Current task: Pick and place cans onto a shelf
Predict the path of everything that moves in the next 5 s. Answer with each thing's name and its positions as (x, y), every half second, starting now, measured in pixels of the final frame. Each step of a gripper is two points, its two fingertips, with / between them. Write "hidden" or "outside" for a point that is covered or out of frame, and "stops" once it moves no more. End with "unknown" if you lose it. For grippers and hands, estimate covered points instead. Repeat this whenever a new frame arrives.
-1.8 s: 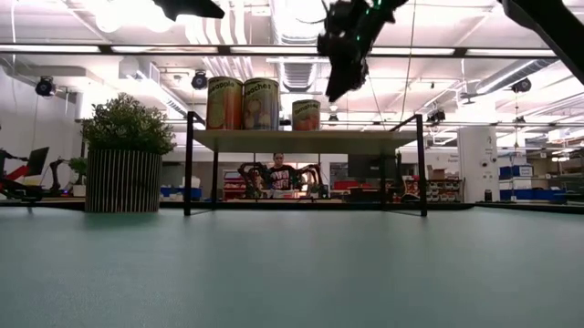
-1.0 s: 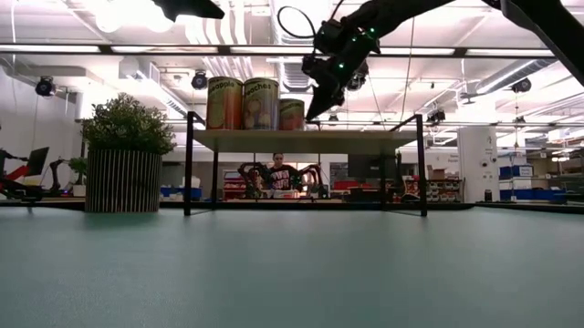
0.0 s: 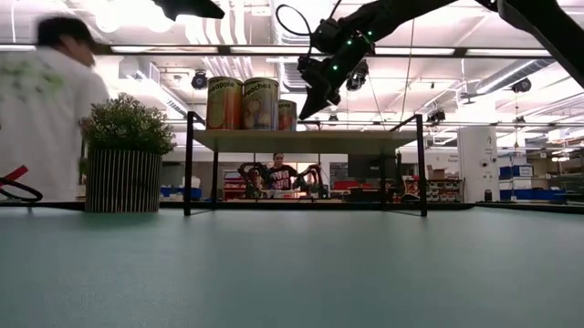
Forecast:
small red tomatoes can: (283, 116) (278, 116) (275, 117) (272, 117) (268, 117) hidden hidden hidden hidden hidden hidden
robot's right gripper: (299, 118)/(299, 118) (293, 124)/(293, 124) (294, 122)/(294, 122) (287, 123)/(287, 123) (283, 120)/(283, 120) (280, 120)/(280, 120) (279, 119)/(279, 119) (277, 115)/(277, 115) (275, 114)/(275, 114) (289, 99)/(289, 99) (302, 98)/(302, 98)

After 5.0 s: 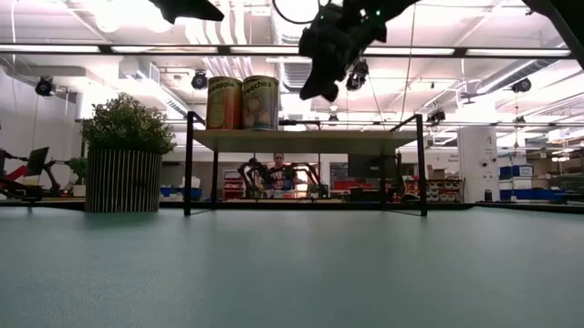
robot's left gripper: (220, 15)/(220, 15) (220, 15)/(220, 15) (220, 15)/(220, 15) (220, 15)/(220, 15) (220, 15)/(220, 15) (221, 14)/(221, 14) outside outside outside outside outside
robot's right gripper: (302, 98)/(302, 98) (284, 106)/(284, 106) (283, 105)/(283, 105) (281, 104)/(281, 104) (281, 106)/(281, 106) (308, 69)/(308, 69) (348, 58)/(348, 58) (376, 31)/(376, 31) outside outside outside

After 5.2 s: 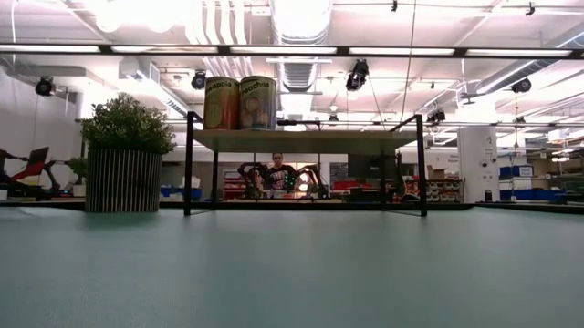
short oranges can: hidden hidden hidden hidden hidden hidden hidden hidden (30, 97) (189, 35) (299, 20)
robot's left gripper: outside outside outside outside outside outside outside outside (16, 97)/outside (212, 36)/(200, 13) (296, 2)/outside

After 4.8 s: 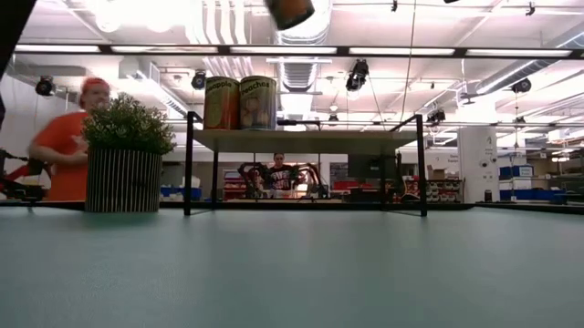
short oranges can: (288, 7) (314, 40) (332, 75) (324, 111) (322, 113) (317, 116) stops
robot's left gripper: (274, 2)/outside (304, 17)/(316, 9) (326, 69)/(338, 66) (315, 102)/(326, 103) (314, 102)/(326, 104) (314, 100)/(325, 102) (324, 68)/(333, 67) (339, 16)/(345, 12) (299, 7)/outside outside outside
robot's right gripper: outside outside outside outside outside outside outside outside outside (364, 33)/(364, 33) (323, 61)/(323, 61)

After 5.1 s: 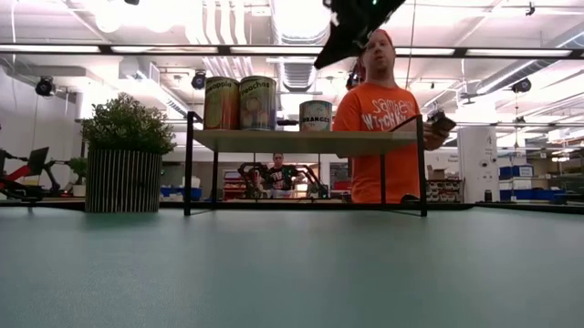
robot's left gripper: outside outside outside outside outside outside (209, 29)/(216, 5) (36, 95)/(62, 80) outside outside outside
robot's right gripper: (316, 68)/(316, 68) (314, 106)/(314, 106) (313, 116)/(313, 116) (310, 120)/(310, 120) (309, 107)/(309, 107) (320, 62)/(320, 62) (349, 45)/(349, 45) (364, 29)/(364, 29) stops

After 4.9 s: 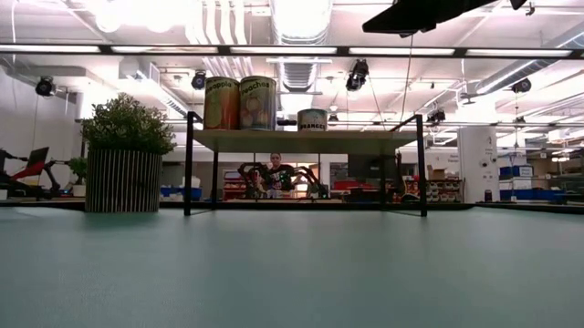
teal and orange can: hidden hidden hidden hidden hidden hidden hidden hidden hidden (0, 109) (203, 44)
robot's left gripper: outside outside outside outside outside outside outside outside outside outside (204, 45)/(215, 10)
robot's right gripper: (365, 28)/(365, 28) (365, 29)/(365, 29) (365, 30)/(365, 30) (365, 30)/(365, 30) (366, 31)/(366, 31) (366, 32)/(366, 32) (366, 33)/(366, 33) (366, 33)/(366, 33) (367, 33)/(367, 33) (372, 34)/(372, 34) (394, 25)/(394, 25)

